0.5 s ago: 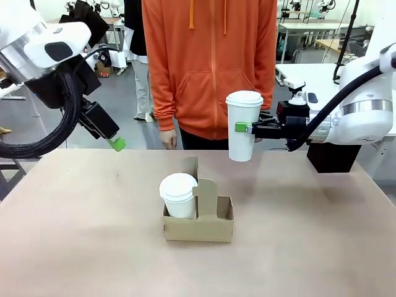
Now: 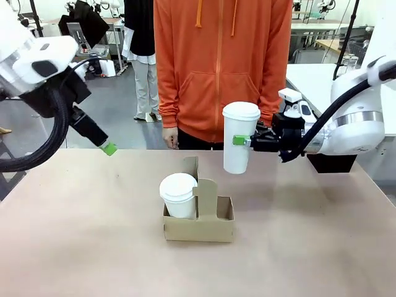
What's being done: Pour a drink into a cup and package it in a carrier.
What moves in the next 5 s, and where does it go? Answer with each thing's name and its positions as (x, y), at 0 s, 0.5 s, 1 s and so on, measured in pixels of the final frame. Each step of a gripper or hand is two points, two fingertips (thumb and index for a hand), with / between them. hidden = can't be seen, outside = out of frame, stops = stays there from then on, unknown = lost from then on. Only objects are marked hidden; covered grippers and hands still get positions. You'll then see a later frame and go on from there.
white lidded paper cup: (239, 137) (232, 152) (225, 166) (223, 178) (223, 188) (223, 197) (224, 201) stops
hand on the left: (176, 147)/(171, 149) (171, 148)/(167, 150) (167, 149)/(162, 152) (168, 149)/(163, 152) (170, 149)/(166, 151) (171, 148)/(167, 151) (172, 148)/(168, 151) stops
hand on the right: (257, 139)/(259, 144) (250, 141)/(254, 146) (244, 143)/(248, 148) (243, 144)/(246, 148) (245, 145)/(248, 149) (246, 145)/(249, 149) (247, 145)/(250, 149) (248, 145)/(250, 149) stops
robot's left gripper: (113, 151)/(98, 136) (101, 149)/(91, 128) stops
robot's right gripper: (228, 128)/(233, 138) (218, 149)/(229, 160) (209, 158)/(221, 170) (209, 170)/(222, 182) (208, 183)/(223, 196) (208, 192)/(224, 206) (208, 199)/(227, 216) (211, 195)/(232, 214) (226, 179)/(245, 198) (283, 154)/(290, 172) (350, 154)/(338, 168)

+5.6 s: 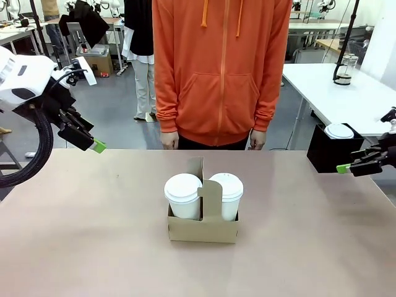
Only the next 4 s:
white lidded paper cup: (224, 202) (224, 202) (224, 202) (224, 194) (231, 153) (266, 104) (304, 83) (355, 72) (363, 72)
white lidded paper cup: (185, 203) (185, 203) (185, 203) (186, 195) (202, 154) (268, 112) (314, 87) (335, 73) (348, 74)
brown cardboard cup carrier: (203, 210) (203, 210) (203, 210) (203, 203) (215, 161) (265, 116) (308, 91) (344, 76) (355, 77)
hand on the left: (176, 148)/(172, 151) (181, 148)/(176, 151) (200, 157)/(188, 163) (207, 166)/(200, 170) (221, 122)/(215, 127) (272, 82)/(267, 88) (320, 62)/(317, 66) (360, 51)/(356, 55) (372, 52)/(366, 57)
hand on the right: (252, 147)/(254, 151) (254, 147)/(257, 151) (258, 142)/(258, 147) (260, 136)/(258, 141) (264, 137)/(262, 142) outside outside outside outside

